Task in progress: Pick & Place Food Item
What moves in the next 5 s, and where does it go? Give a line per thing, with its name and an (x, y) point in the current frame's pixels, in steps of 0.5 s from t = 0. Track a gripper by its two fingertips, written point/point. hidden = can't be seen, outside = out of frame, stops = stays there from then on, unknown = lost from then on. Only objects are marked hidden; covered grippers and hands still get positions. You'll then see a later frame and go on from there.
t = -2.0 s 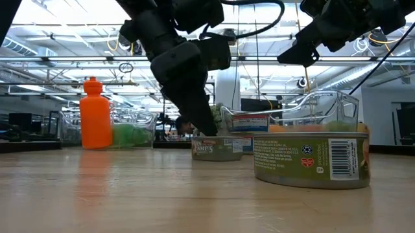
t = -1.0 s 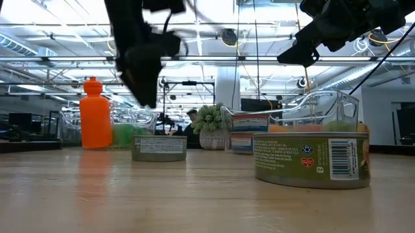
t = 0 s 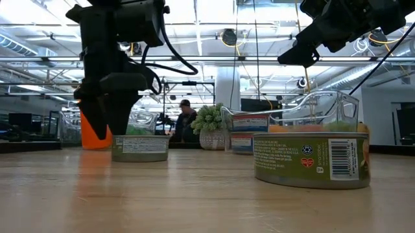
green-labelled tuna can: (140, 148) (143, 148) (144, 142) (170, 148) (170, 148) (174, 148) (179, 136) (204, 133) (220, 133) (220, 134) (216, 134)
robot's left gripper: (88, 144)/(103, 151) (112, 148)/(118, 148) (131, 145)/(131, 145) (156, 134)/(156, 134) (160, 134)/(171, 132) (159, 146)/(163, 144) (154, 153)/(154, 153) (163, 147)/(163, 147) (161, 144)/(169, 143) (166, 141)/(178, 138) (193, 122)/(204, 117)
robot's right gripper: (294, 38)/(278, 59) (294, 38)/(278, 59) (294, 38)/(278, 59) (294, 38)/(278, 59) (294, 38)/(278, 59) (294, 39)/(278, 59) (294, 39)/(278, 59) (281, 57)/(270, 71) (235, 84)/(225, 89) (219, 123)/(212, 122) (220, 127)/(217, 125)

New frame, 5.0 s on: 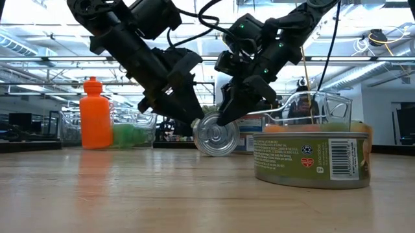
green-labelled tuna can: (216, 134) (249, 90) (295, 93) (300, 117) (291, 131) (285, 132) (279, 133) stops
green pull-tab tuna can: (312, 161) (312, 161) (312, 161) (312, 161) (312, 161) (312, 161) (312, 161) (312, 161) (312, 161) (297, 159) (260, 146)
robot's left gripper: (193, 122)/(204, 117) (194, 121)/(206, 116) (194, 121)/(205, 116) (194, 121)/(205, 116) (194, 121)/(205, 116) (194, 121)/(205, 116) (194, 121)/(206, 116) (208, 108)/(219, 99) (222, 76)/(231, 61) (264, 116)/(283, 107) (206, 145)/(221, 153)
robot's right gripper: (220, 127)/(217, 125) (246, 64)/(244, 66) (299, 87)/(298, 92) (306, 104)/(302, 112) (295, 114)/(292, 114) (286, 115)/(286, 119) (282, 113)/(286, 122) (291, 63)/(284, 83) (310, 41)/(289, 66) (293, 39)/(278, 59) (294, 29)/(278, 51)

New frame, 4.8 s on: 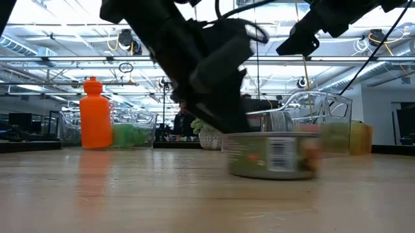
green-labelled tuna can: (278, 133) (278, 133) (278, 133) (276, 133) (276, 133) (276, 133) (277, 133) (278, 133) (290, 133) (302, 132) (309, 132)
green pull-tab tuna can: (274, 156) (241, 131) (240, 131) (243, 131) (247, 131) (248, 131) (251, 110) (254, 85) (269, 103) (284, 121) (293, 132)
robot's left gripper: (227, 137)/(243, 142) (179, 170)/(192, 179) (179, 169)/(189, 176) (188, 166)/(201, 172) (191, 164)/(204, 170) (193, 162)/(207, 168) (195, 161)/(209, 167) (195, 161)/(210, 167) (198, 160)/(212, 166) (199, 160)/(214, 165) (188, 53)/(191, 43)
robot's right gripper: (294, 29)/(277, 51) (294, 32)/(277, 54) (284, 55)/(266, 74) (253, 113)/(240, 120) (260, 98)/(258, 99) (268, 78)/(255, 86) (262, 120)/(245, 124) (260, 80)/(253, 85) (297, 72)/(300, 73) (305, 114)/(309, 114) (323, 45)/(308, 75)

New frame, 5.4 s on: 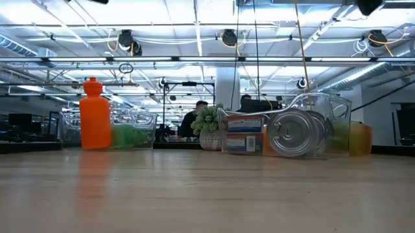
green pull-tab tuna can: (292, 133) (286, 133) (284, 133) (285, 133) (288, 133) stops
robot's left gripper: (111, 2)/outside (113, 62)/(108, 51) (98, 66)/(91, 57) (97, 60)/(85, 50) stops
robot's right gripper: outside outside/(334, 14) (344, 6)/(332, 30) (327, 33)/(318, 52) (322, 54)/(313, 69) (322, 63)/(313, 76) stops

